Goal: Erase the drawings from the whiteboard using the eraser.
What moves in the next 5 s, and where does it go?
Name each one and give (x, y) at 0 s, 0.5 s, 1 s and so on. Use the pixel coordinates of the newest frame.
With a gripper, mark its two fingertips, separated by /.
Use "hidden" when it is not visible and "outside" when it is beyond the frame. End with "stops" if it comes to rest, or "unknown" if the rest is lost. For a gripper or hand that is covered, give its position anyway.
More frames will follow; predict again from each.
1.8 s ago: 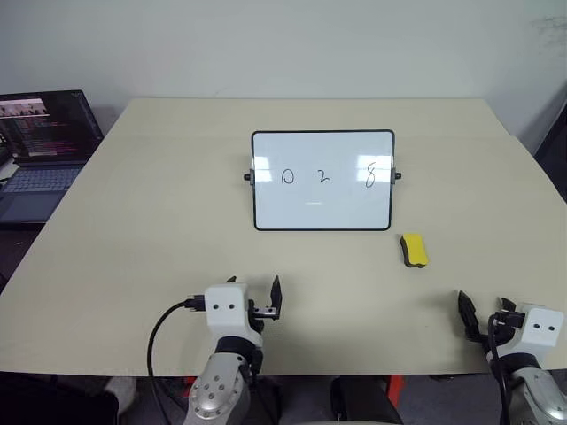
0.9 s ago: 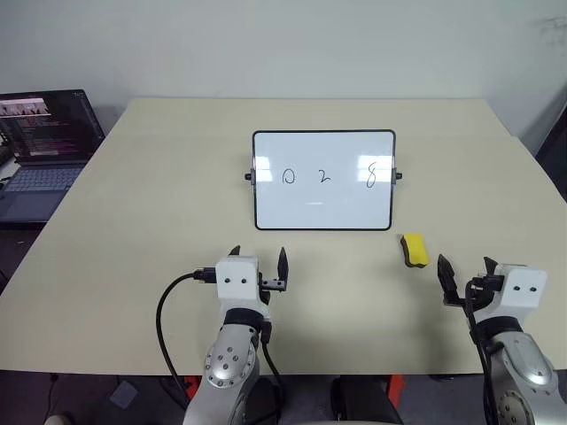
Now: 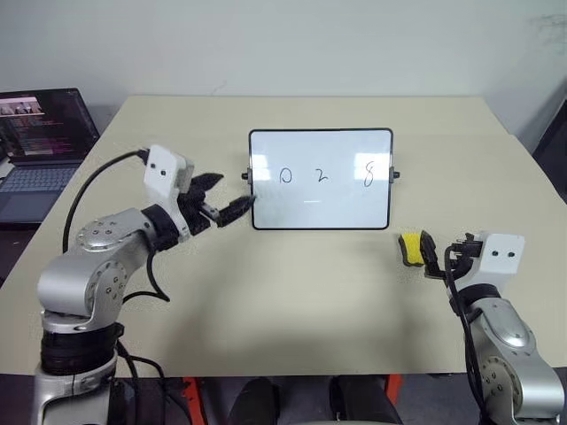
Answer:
left gripper: (223, 175)/(256, 197) (236, 190)/(258, 219) (237, 195)/(253, 226) (242, 192)/(258, 224) (243, 189)/(259, 221) (245, 185)/(260, 219) stops
right gripper: (423, 230)/(467, 233) (421, 232)/(464, 235) (420, 232)/(463, 235) (422, 228)/(465, 231) (413, 231)/(455, 230) (405, 234)/(445, 229) (393, 240)/(433, 235) (393, 241)/(432, 237) (395, 241)/(432, 237) (400, 244)/(426, 240) (403, 245)/(426, 242)

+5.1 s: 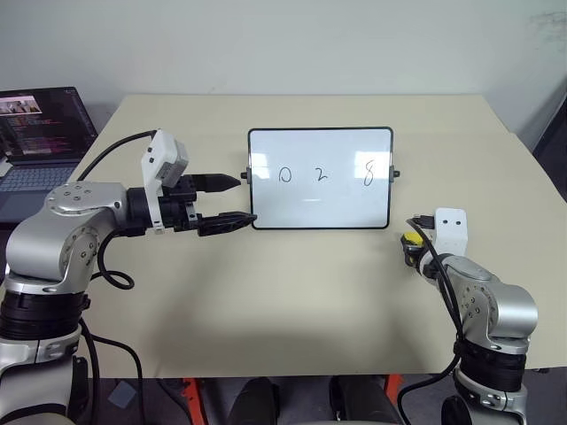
yellow and black eraser: (415, 250) (419, 238) (420, 227) (412, 206) (392, 172) (378, 153) (370, 170) (373, 191) (379, 204) (382, 205) (360, 175)
left gripper: (242, 182)/(258, 216) (232, 173)/(253, 204) (226, 167)/(252, 197) (227, 162)/(255, 191) (236, 162)/(262, 191) (239, 160)/(265, 190) stops
right gripper: (403, 245)/(426, 242) (407, 236)/(430, 232) (408, 228)/(431, 223) (400, 208)/(423, 202) (381, 176)/(403, 169) (368, 158)/(389, 150) (360, 175)/(381, 167) (363, 196)/(384, 187) (369, 209)/(390, 199) (373, 210)/(393, 200) (351, 181)/(371, 170)

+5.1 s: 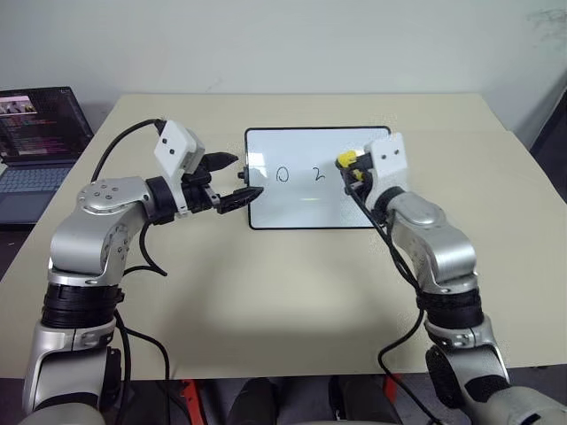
yellow and black eraser: (353, 165) (311, 149) (307, 151) (322, 172) (338, 191) (323, 140) (315, 155) (315, 184) (328, 196) (325, 154) (327, 151)
right gripper: (343, 171)/(363, 160) (302, 157)/(322, 145) (299, 160)/(318, 148) (314, 181)/(333, 167) (329, 200)/(348, 187) (315, 151)/(335, 138) (306, 164)/(325, 151) (307, 193)/(325, 179) (320, 205)/(338, 190) (316, 164)/(336, 151) (318, 161)/(338, 148)

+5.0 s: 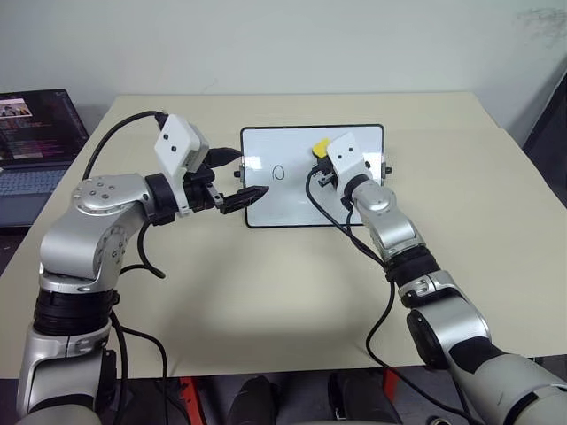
yellow and black eraser: (327, 151) (316, 183) (325, 197) (339, 197) (344, 197) (342, 192) (324, 175) (302, 166) (278, 169) (276, 208) (301, 154)
left gripper: (244, 154)/(269, 188) (242, 151)/(268, 187) (241, 151)/(268, 186) (241, 151)/(268, 186) (241, 152)/(267, 187) (223, 166)/(252, 197) (217, 168)/(246, 199) (215, 169)/(245, 199) (214, 169)/(244, 199) (210, 167)/(241, 197) (213, 163)/(243, 194)
right gripper: (318, 161)/(338, 148) (308, 192)/(327, 178) (317, 206)/(336, 192) (331, 205)/(350, 190) (336, 205)/(354, 190) (335, 200)/(353, 185) (316, 183)/(335, 169) (294, 174)/(312, 160) (271, 178)/(289, 164) (269, 217)/(286, 202) (293, 164)/(312, 150)

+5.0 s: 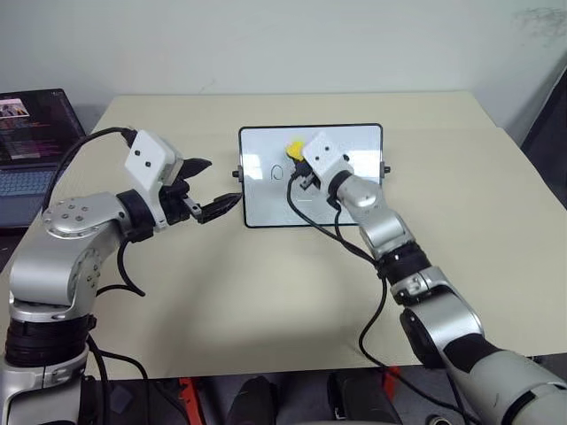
yellow and black eraser: (301, 154) (289, 169) (277, 184) (282, 198) (290, 144) (286, 148) (284, 155) (284, 160) (288, 160) (297, 171) (318, 186)
right gripper: (293, 164)/(312, 150) (282, 178)/(300, 164) (270, 193)/(288, 179) (275, 207)/(292, 193) (282, 154)/(300, 140) (279, 158)/(297, 143) (277, 164)/(295, 150) (277, 169)/(294, 155) (281, 169)/(299, 154) (290, 179)/(307, 166) (310, 193)/(328, 180)

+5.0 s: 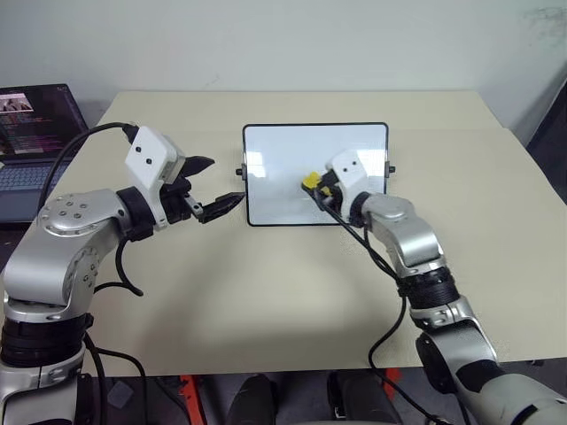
yellow and black eraser: (318, 186) (344, 193) (390, 200) (428, 220) (435, 235) (432, 240) (429, 245) (431, 246) (431, 245) (424, 245) (420, 245)
left gripper: (215, 161)/(246, 193) (218, 163)/(247, 196) (237, 170)/(264, 202) (272, 190)/(290, 224) (279, 194)/(293, 231) (276, 197)/(289, 234) (272, 200)/(285, 237) (271, 201)/(283, 239) stops
right gripper: (310, 193)/(328, 180) (335, 200)/(353, 187) (380, 206)/(400, 194) (416, 223)/(439, 215) (423, 236)/(446, 229) (419, 240)/(443, 234) (416, 245)/(441, 238) (408, 243)/(446, 236) (402, 241)/(443, 234) (394, 241)/(435, 234) (392, 241)/(433, 234)

